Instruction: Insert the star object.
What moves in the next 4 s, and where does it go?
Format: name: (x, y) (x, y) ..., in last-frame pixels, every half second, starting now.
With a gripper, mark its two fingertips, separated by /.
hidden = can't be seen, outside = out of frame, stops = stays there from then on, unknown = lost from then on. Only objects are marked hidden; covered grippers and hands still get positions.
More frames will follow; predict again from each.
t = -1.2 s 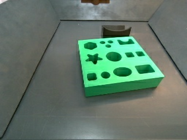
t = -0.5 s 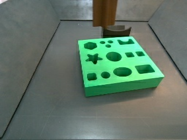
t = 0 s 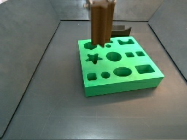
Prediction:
brown star-shaped peg: (102, 23) (100, 39) (95, 44) (99, 48) (100, 47) (101, 46) (94, 46) (97, 51) (103, 56)
green shape-sorting board: (117, 65) (117, 65) (117, 65) (118, 67) (118, 67) (118, 67) (117, 67) (120, 67) (125, 66)
robot gripper: (91, 16)/(112, 15) (90, 34)/(109, 32) (86, 39)/(104, 38) (90, 42)/(109, 41) (90, 41)/(109, 40) (91, 41)/(110, 39) (85, 41)/(104, 39) (88, 47)/(106, 45) (95, 54)/(112, 52)

